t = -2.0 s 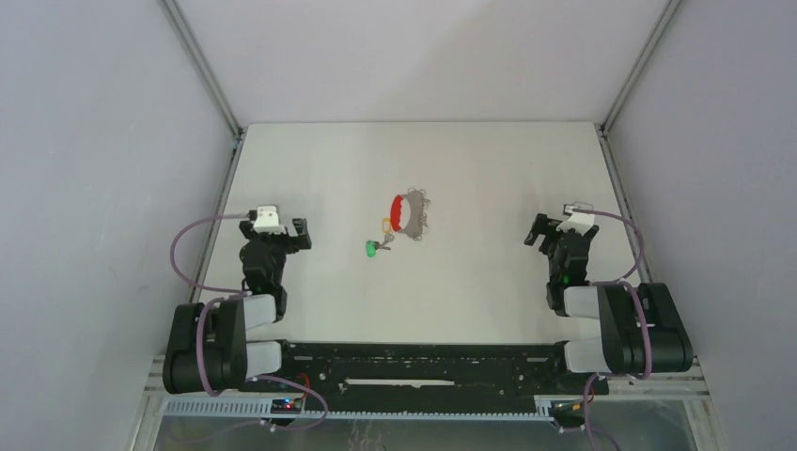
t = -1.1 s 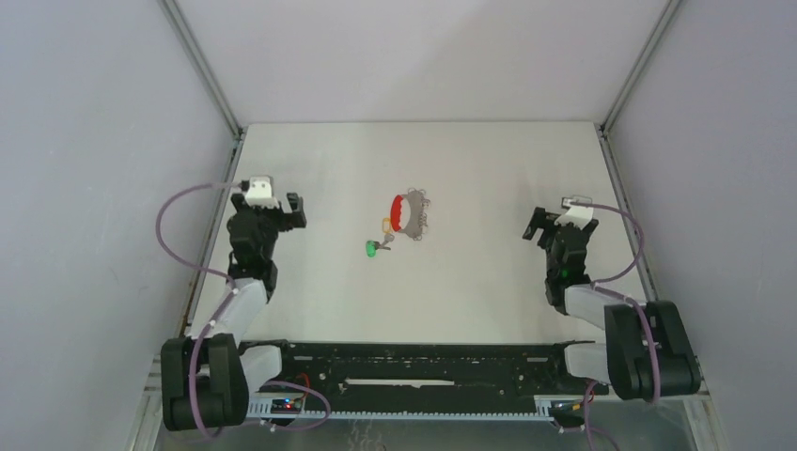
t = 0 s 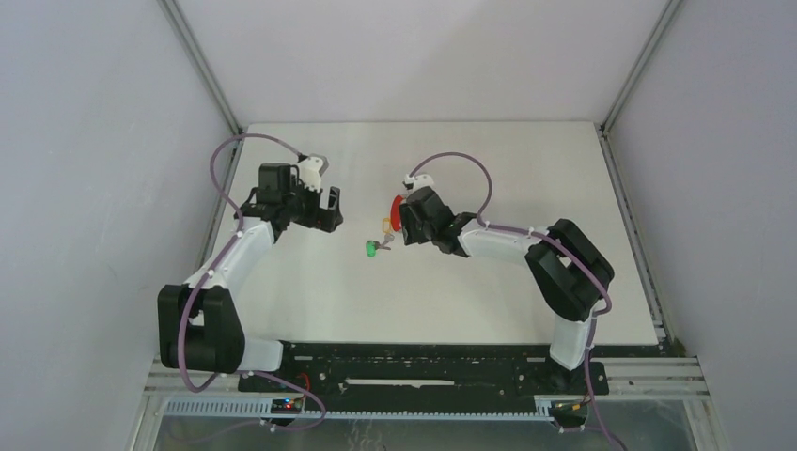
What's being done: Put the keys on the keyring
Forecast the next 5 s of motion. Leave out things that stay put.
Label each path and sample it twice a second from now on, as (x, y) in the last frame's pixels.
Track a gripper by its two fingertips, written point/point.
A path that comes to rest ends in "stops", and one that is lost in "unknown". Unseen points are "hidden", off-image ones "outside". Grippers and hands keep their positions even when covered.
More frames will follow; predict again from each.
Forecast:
metal keyring holder with red handle: (410, 213) (410, 213) (408, 213) (407, 209) (400, 213) (381, 226) (383, 278) (370, 307) (363, 316) (353, 321) (359, 308)
robot's left gripper: (313, 209)/(341, 219) (312, 214)/(341, 224) (311, 214)/(340, 224) (310, 212)/(339, 223) (318, 208)/(341, 229) (342, 209)/(356, 249) (349, 237)/(363, 276) (351, 266)/(354, 296) (353, 276)/(354, 297) (352, 287)/(353, 294) (352, 289)/(352, 289)
robot's right gripper: (406, 231)/(425, 226) (409, 241)/(425, 237) (411, 236)/(422, 233) (414, 230)/(414, 230) (406, 201)/(406, 201) (386, 216)/(386, 216) (367, 247)/(367, 247) (359, 285)/(359, 285) (355, 292)/(355, 292) stops

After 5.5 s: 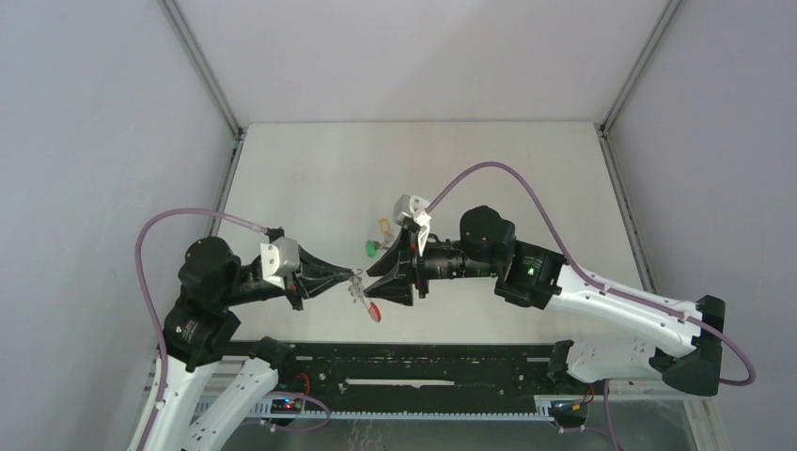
metal keyring holder with red handle: (365, 295) (365, 278) (365, 259) (362, 262) (360, 267) (360, 269) (365, 263) (364, 254) stops
robot's left gripper: (355, 272)/(355, 272) (357, 259)/(357, 259) (352, 245)/(352, 245) (350, 246)/(350, 246) (351, 248)/(351, 248) (340, 229)/(353, 247) (328, 224)/(349, 248) (359, 262)/(365, 288) (360, 259)/(362, 276) (357, 249)/(360, 260) (354, 245)/(356, 251)
robot's right gripper: (365, 291)/(368, 272) (374, 285)/(384, 251) (357, 286)/(373, 256) (357, 280)/(373, 252) (361, 274)/(367, 262) (365, 268)/(365, 268) (372, 261)/(372, 261) (370, 252)/(370, 252) (364, 255)/(364, 255) stops

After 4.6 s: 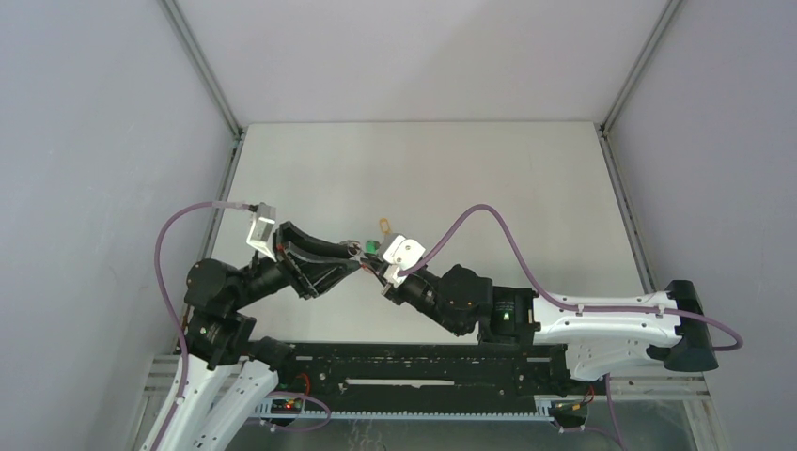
metal keyring holder with red handle: (361, 257) (361, 254) (361, 256) (363, 262) (364, 279) (363, 322) (357, 319) (363, 328) (365, 322) stops
robot's left gripper: (357, 249)/(360, 260) (351, 242)/(354, 248) (354, 248)/(356, 251) (355, 249)/(355, 249) (352, 257)/(352, 257) (355, 299)/(355, 299) (355, 304)/(355, 304) (355, 302)/(355, 302) (356, 298)/(356, 298) (360, 284)/(359, 305) (361, 278)/(361, 297)
robot's right gripper: (363, 257)/(363, 257) (363, 257)/(363, 257) (362, 258)/(362, 258) (362, 259)/(362, 259) (352, 289)/(366, 261) (373, 296)/(376, 276) (360, 309)/(361, 298) (357, 304)/(358, 297) (357, 299)/(357, 293) (360, 286)/(360, 286) (371, 282)/(371, 282)

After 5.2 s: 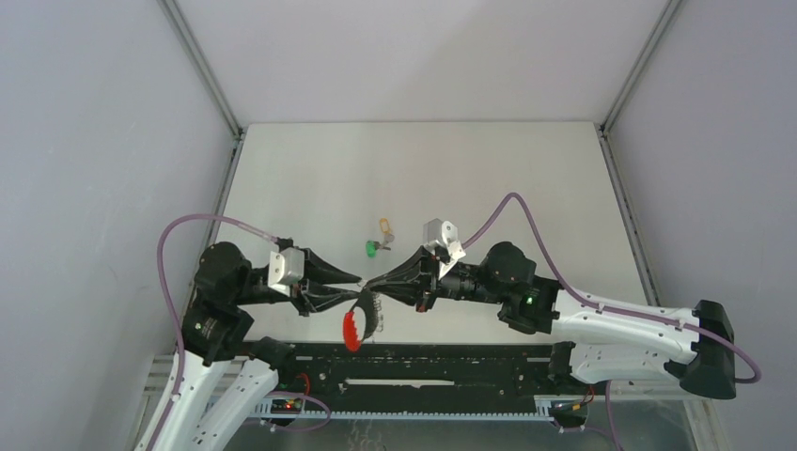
metal keyring holder with red handle: (362, 319) (374, 298) (369, 306) (369, 319) (372, 317) (369, 319) (367, 321) (367, 316) (372, 301) stops
robot's left gripper: (363, 280)/(363, 291) (363, 288)/(362, 297) (363, 290)/(363, 296) (363, 287)/(363, 300) (363, 293)/(363, 300) (363, 297)/(362, 303) (362, 297)/(362, 302) (363, 298)/(363, 298) (370, 282)/(370, 282) (372, 273)/(372, 273) (372, 273)/(372, 273)
robot's right gripper: (367, 282)/(367, 282) (364, 283)/(364, 283) (364, 286)/(364, 286) (368, 290)/(368, 290) (371, 293)/(371, 293) (365, 296)/(365, 296) (368, 298)/(368, 298) (364, 297)/(364, 297) (388, 292)/(391, 271) (376, 278)/(377, 265) (372, 270)/(372, 268)

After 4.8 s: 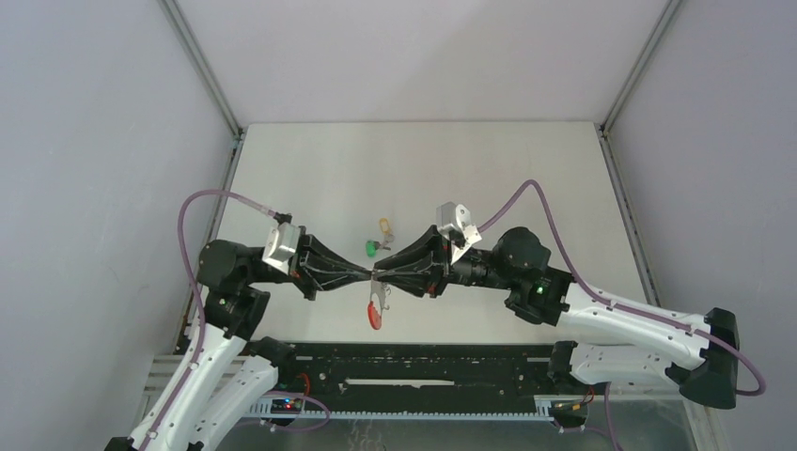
metal keyring holder with red handle: (377, 300) (377, 299) (381, 283) (380, 308) (391, 317) (379, 317) (380, 321) (377, 323) (375, 325) (375, 318) (375, 312)
robot's left gripper: (372, 273)/(372, 273) (373, 271)/(372, 277) (370, 268)/(370, 289) (369, 278)/(369, 290) (369, 290)/(368, 297) (370, 289)/(369, 295) (369, 296)/(369, 296) (369, 298)/(368, 299) (369, 299)/(369, 299) (368, 295)/(368, 295) (375, 291)/(375, 291)
robot's right gripper: (374, 273)/(375, 264) (372, 269)/(372, 269) (379, 266)/(379, 266) (380, 285)/(380, 285) (379, 285)/(379, 285) (372, 290)/(372, 290) (372, 296)/(372, 296) (370, 296)/(370, 296) (364, 295)/(366, 282) (405, 294)/(408, 271) (387, 304)/(388, 282)

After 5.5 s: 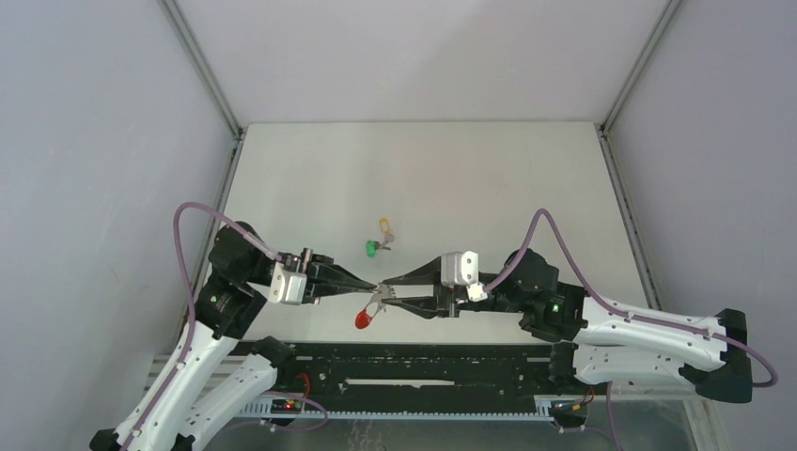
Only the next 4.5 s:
metal keyring holder with red handle: (375, 305) (383, 306) (392, 306) (398, 307) (400, 307) (397, 308) (387, 309) (387, 313) (386, 313) (376, 311)
robot's left gripper: (376, 289)/(376, 289) (377, 288)/(377, 288) (381, 272)/(378, 292) (380, 277)/(378, 290) (377, 290)/(375, 299) stops
robot's right gripper: (381, 300)/(382, 283) (376, 287)/(376, 287) (387, 267)/(387, 267) (395, 292)/(395, 292) (389, 294)/(389, 294) (384, 288)/(384, 288) (379, 288)/(379, 288) (383, 281)/(385, 263) (379, 288)/(379, 278) (377, 291)/(377, 287)

